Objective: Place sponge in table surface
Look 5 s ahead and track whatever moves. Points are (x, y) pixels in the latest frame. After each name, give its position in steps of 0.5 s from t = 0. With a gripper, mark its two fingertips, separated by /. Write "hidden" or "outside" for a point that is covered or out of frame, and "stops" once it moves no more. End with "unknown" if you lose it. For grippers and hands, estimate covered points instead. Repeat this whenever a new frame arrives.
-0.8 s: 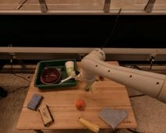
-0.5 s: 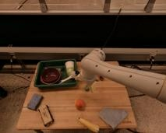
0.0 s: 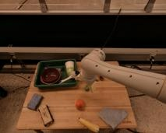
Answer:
robot's right gripper: (92, 93)/(76, 82) (92, 93)/(76, 82) (92, 93)/(76, 82) (92, 93)/(76, 82) (92, 92)/(76, 81) (80, 91)/(64, 83) (62, 94)/(44, 90) (49, 101)/(31, 100) (45, 104)/(27, 105) (43, 103)/(28, 104) (38, 103)/(34, 103)

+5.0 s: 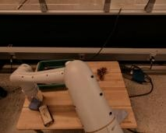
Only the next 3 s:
blue sponge: (36, 102) (38, 97) (43, 90) (53, 86) (59, 88) (63, 93) (65, 96)
robot's right gripper: (38, 103)/(34, 103) (36, 100)/(35, 100) (45, 90)/(44, 90) (55, 86)/(53, 86) (59, 91)/(58, 91) (67, 97)/(59, 96) (73, 98)/(58, 94)

